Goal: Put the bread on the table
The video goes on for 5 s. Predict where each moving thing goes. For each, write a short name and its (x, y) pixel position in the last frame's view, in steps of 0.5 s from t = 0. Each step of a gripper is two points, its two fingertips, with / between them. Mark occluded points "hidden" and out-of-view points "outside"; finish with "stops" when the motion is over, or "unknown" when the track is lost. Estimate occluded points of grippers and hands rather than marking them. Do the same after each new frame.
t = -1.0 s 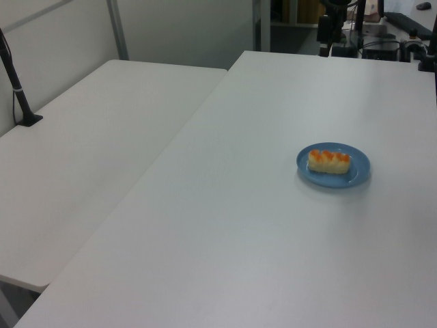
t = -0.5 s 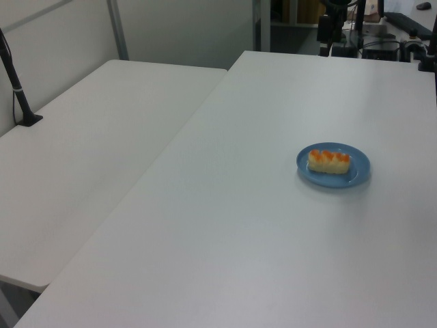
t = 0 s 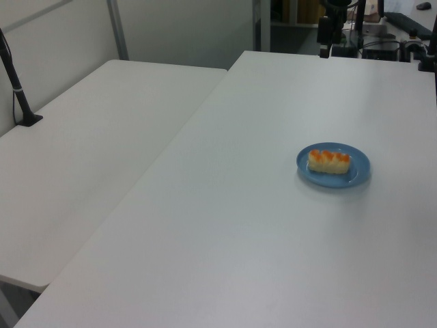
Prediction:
bread with orange topping: (329, 162) (329, 162) (329, 162) (329, 162) (329, 162) (330, 155) (322, 159) (324, 203) (316, 218) stops
gripper: (336, 45)/(325, 59) (328, 84)/(319, 98) (323, 131)/(315, 148) (331, 145)/(327, 164) (334, 158)/(332, 174) (335, 157)/(334, 164) (326, 161)/(326, 168) (328, 203)/(328, 214) (317, 189)/(315, 216) (309, 111)/(304, 132) (333, 50)/(326, 65)

